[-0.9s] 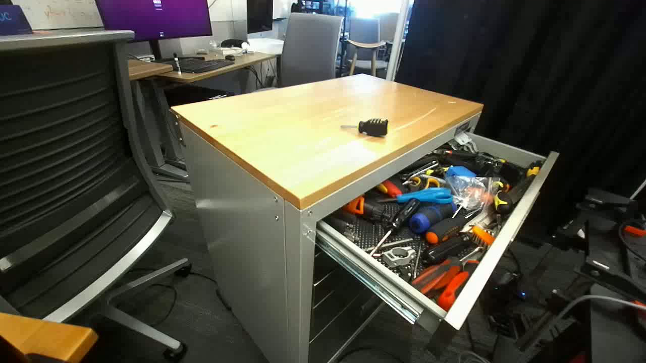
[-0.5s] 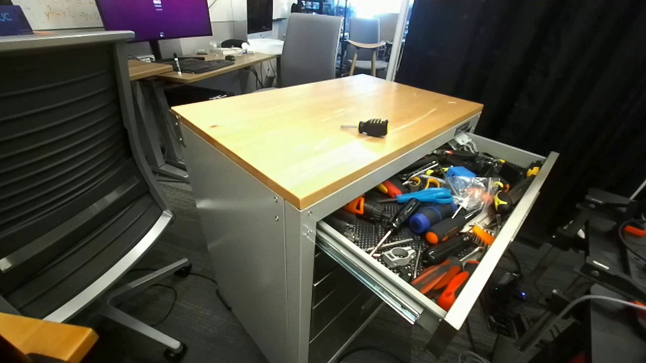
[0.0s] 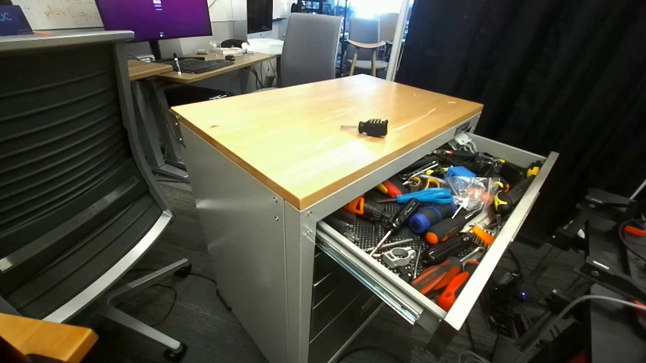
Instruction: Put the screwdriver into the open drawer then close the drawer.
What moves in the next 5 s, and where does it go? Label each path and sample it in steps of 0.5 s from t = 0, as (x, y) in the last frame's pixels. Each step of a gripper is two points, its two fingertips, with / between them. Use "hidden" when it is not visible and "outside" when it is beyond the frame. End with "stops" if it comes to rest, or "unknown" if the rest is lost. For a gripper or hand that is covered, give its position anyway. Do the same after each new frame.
stubby black screwdriver: (369, 127) (369, 127) (369, 127) (369, 127) (369, 127) (370, 127) (371, 125) (379, 130) (418, 163) (456, 195) (475, 210)
gripper: outside (546, 0)/outside (545, 3)/outside (478, 66)/(457, 71) (432, 108)/(413, 121) (402, 117)/(385, 132) (387, 126)/(378, 137) (398, 124)/(391, 131) (479, 127)/(472, 134) (517, 142)/(506, 155) (575, 156)/(560, 174)

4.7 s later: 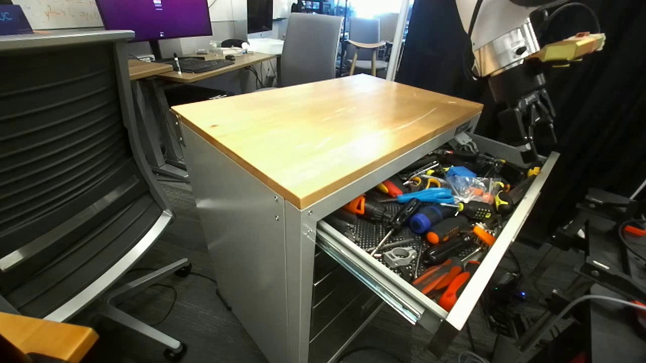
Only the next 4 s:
stubby black screwdriver: (474, 210) (476, 211) (477, 213) (468, 209) (444, 196) (415, 181) hidden hidden hidden
metal tool drawer: (446, 218) (446, 218) (446, 218) (436, 214) (413, 202) (386, 189) (372, 182) (365, 178) (364, 177)
gripper: (547, 145)/(532, 162) (581, 167)/(569, 183) (572, 189)/(569, 194) (551, 207)/(551, 207) (508, 195)/(508, 195) (468, 181)/(468, 181) (442, 171)/(442, 171) (428, 160)/(428, 161) (467, 170)/(461, 183)

